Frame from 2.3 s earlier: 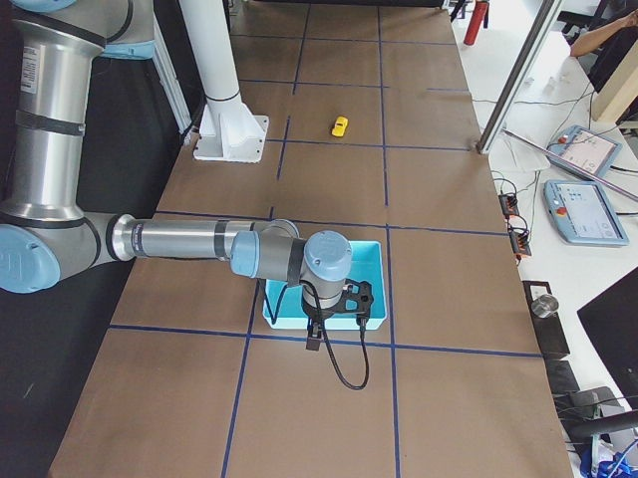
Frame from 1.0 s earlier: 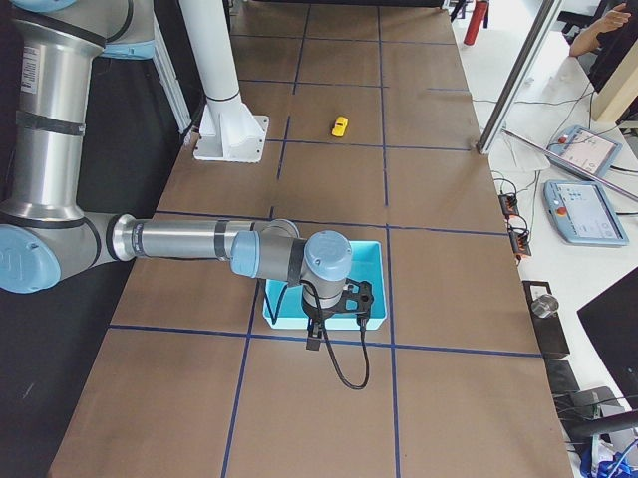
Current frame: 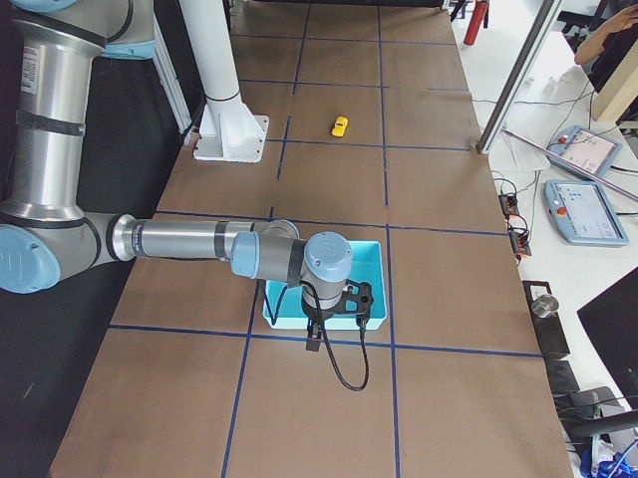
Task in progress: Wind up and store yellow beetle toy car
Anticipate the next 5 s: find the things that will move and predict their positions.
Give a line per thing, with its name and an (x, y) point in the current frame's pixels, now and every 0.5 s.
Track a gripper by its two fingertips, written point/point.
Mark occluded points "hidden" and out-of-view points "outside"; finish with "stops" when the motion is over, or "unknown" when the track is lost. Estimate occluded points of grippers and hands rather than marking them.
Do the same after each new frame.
robot's left gripper: outside/(371, 6) (380, 26)/(371, 33) (384, 46)/(371, 51) (373, 71)/(355, 73) (359, 88)/(338, 88) (359, 99)/(338, 98) (358, 112)/(335, 109) (353, 120)/(331, 117) (353, 125)/(332, 122) (353, 130)/(333, 127) (351, 134)/(330, 131)

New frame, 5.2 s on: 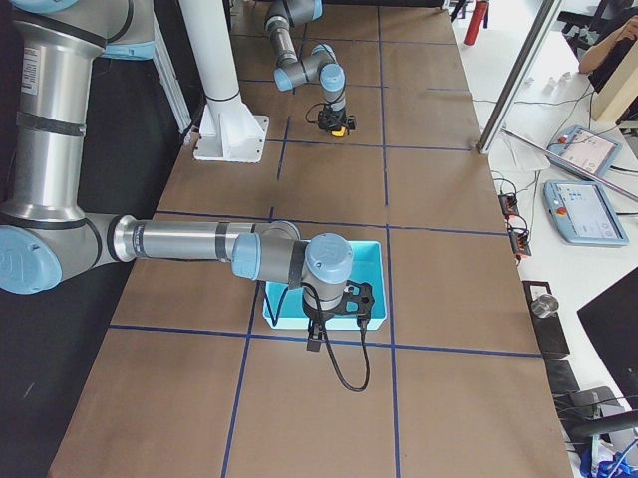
robot's left gripper: (349, 136)/(330, 133) (345, 137)/(334, 135) (353, 129)/(342, 128) (358, 126)/(346, 127) (355, 131)/(343, 131) (353, 138)/(341, 137) (352, 140)/(340, 140) (352, 142)/(340, 141) (352, 142)/(340, 141) (352, 140)/(341, 140) (351, 136)/(340, 136)

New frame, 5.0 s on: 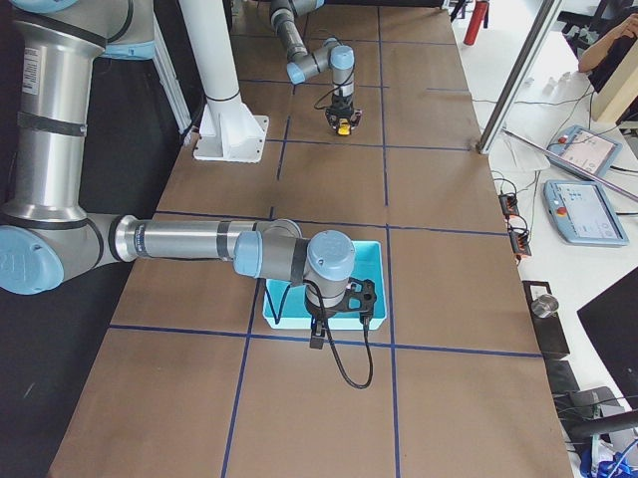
yellow beetle toy car: (343, 126) (342, 124) (342, 121) (342, 120) (338, 142) (334, 165) (330, 193) hidden hidden hidden hidden
robot's left gripper: (351, 136)/(340, 135) (350, 133)/(339, 132) (350, 130)/(338, 129) (349, 129)/(338, 128) (354, 125)/(335, 124) (357, 123)/(336, 122) (363, 117)/(342, 116) (374, 93)/(354, 95) (389, 61)/(370, 69) (398, 34)/(386, 45) (393, 17)/(385, 28)
robot's right gripper: (321, 305)/(316, 340) (321, 304)/(317, 339) (322, 303)/(317, 338) (322, 303)/(317, 338) (322, 302)/(318, 338) (322, 302)/(318, 337) (322, 302)/(318, 337) (324, 299)/(320, 334) (329, 290)/(328, 325) (339, 267)/(343, 301) (353, 222)/(367, 250)

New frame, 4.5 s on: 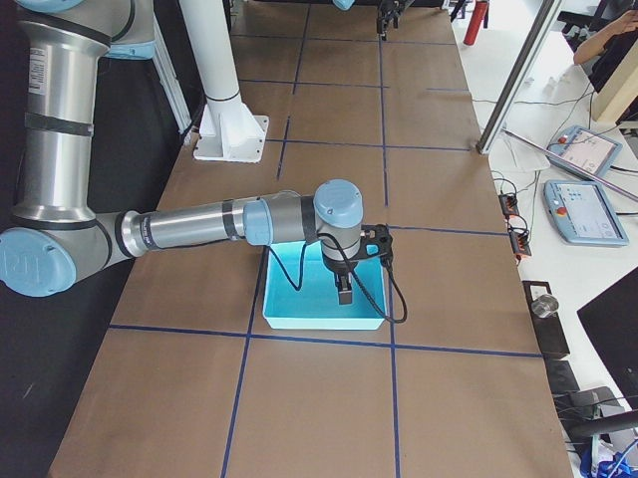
robot's left gripper: (398, 33)/(386, 44) (392, 16)/(384, 28) (381, 4)/(377, 14) outside/(375, 5) stops
robot's right gripper: (339, 265)/(344, 299) (353, 220)/(368, 247) (356, 185)/(377, 205) (340, 175)/(363, 188) (323, 177)/(347, 188) (314, 179)/(338, 185) (316, 193)/(341, 196) (321, 198)/(346, 201) (324, 199)/(344, 201) (330, 199)/(340, 200) (330, 199)/(341, 201)

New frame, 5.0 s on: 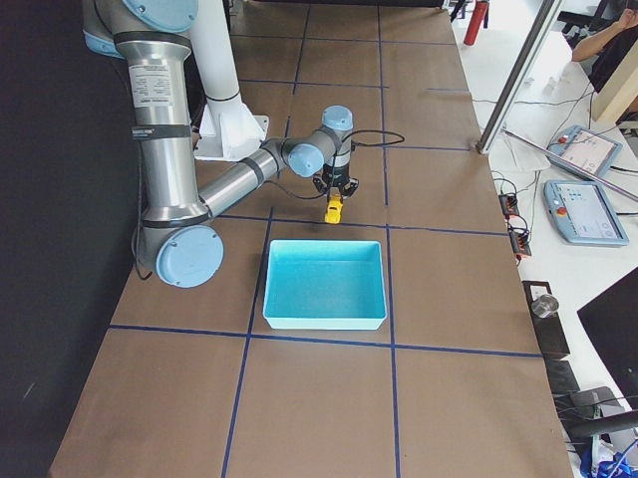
yellow beetle toy car: (334, 209) (326, 239) (321, 264) (324, 277) (327, 290) stops
robot's right gripper: (330, 200)/(341, 202) (323, 228)/(335, 228) (314, 255)/(327, 256) (325, 274)/(338, 274) (322, 281)/(335, 282) (319, 280)/(331, 281) (319, 279)/(331, 280) (317, 279)/(333, 281) (314, 271)/(338, 273) (314, 268)/(341, 273) (317, 288)/(341, 306)

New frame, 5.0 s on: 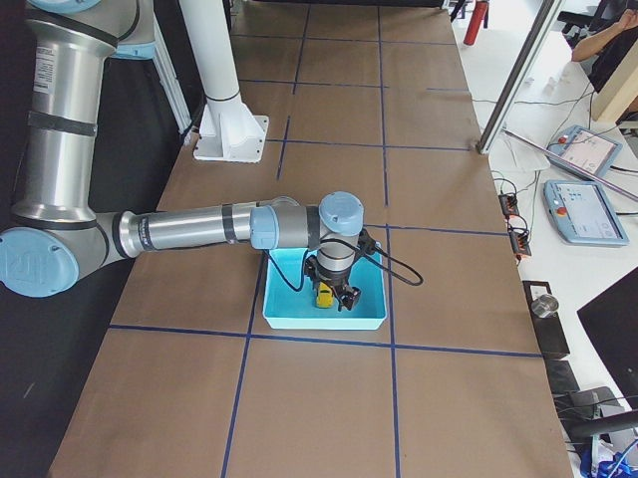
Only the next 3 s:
robot's right gripper: (318, 289)/(341, 308) (330, 303)/(335, 338) (344, 310)/(340, 346) (343, 310)/(336, 346) (341, 313)/(335, 349) stops

